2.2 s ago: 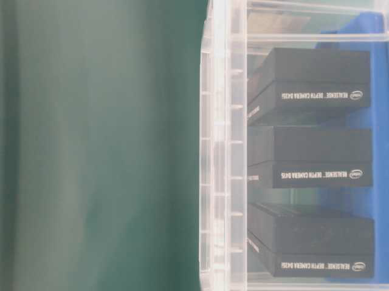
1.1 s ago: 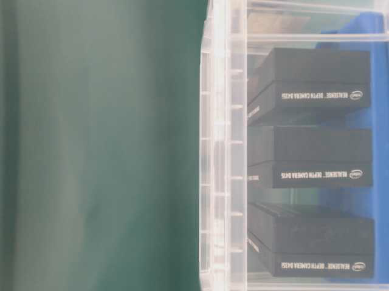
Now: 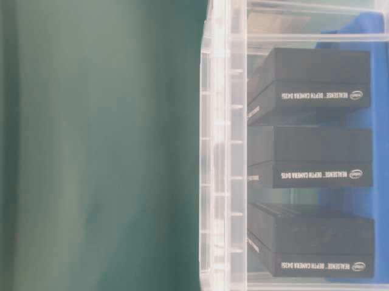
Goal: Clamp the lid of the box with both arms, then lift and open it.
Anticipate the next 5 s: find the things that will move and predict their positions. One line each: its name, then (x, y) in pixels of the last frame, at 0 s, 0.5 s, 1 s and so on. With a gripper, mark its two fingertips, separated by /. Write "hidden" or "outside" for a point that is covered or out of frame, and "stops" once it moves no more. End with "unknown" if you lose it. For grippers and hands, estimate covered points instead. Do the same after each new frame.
clear plastic lid: (215, 161) (215, 161) (215, 161) (215, 161) (215, 161) (215, 161) (215, 160) (214, 161) (211, 163) (191, 163) (170, 163)
right gripper: outside outside outside outside outside outside (253, 7)/(249, 12) (253, 9)/(250, 13) (251, 12)/(248, 14) (232, 11)/(230, 13) (209, 6)/(208, 9)

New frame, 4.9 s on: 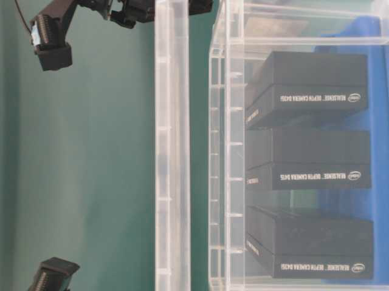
clear plastic lid: (173, 163) (161, 161) (156, 161) (153, 162) (153, 162) (154, 162) (165, 161) (267, 161) (326, 164) (355, 165) (378, 165)
right gripper: (211, 7)/(209, 10) (203, 3)/(201, 5) outside outside outside outside outside outside outside outside outside

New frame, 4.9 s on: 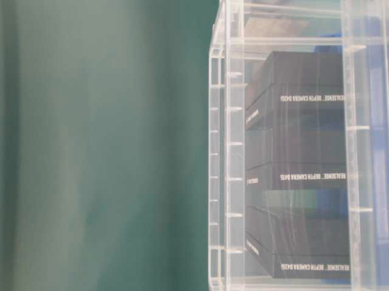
left gripper: outside outside outside outside outside outside outside (78, 281)/(86, 287) (66, 288)/(72, 290) (87, 284)/(95, 288) (95, 285)/(104, 288)
right gripper: outside outside outside outside outside outside outside (77, 14)/(83, 10) (89, 26)/(95, 23) (109, 33)/(116, 30) (124, 33)/(131, 30)

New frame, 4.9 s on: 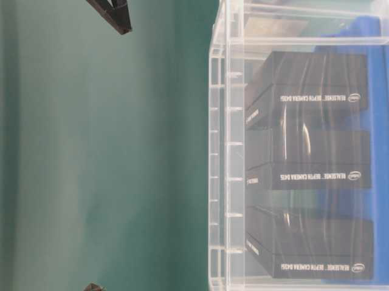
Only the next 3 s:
left gripper: (93, 284)/(101, 288) (105, 286)/(112, 289) (104, 286)/(112, 289) (103, 287)/(112, 289) (101, 288)/(111, 290) outside outside

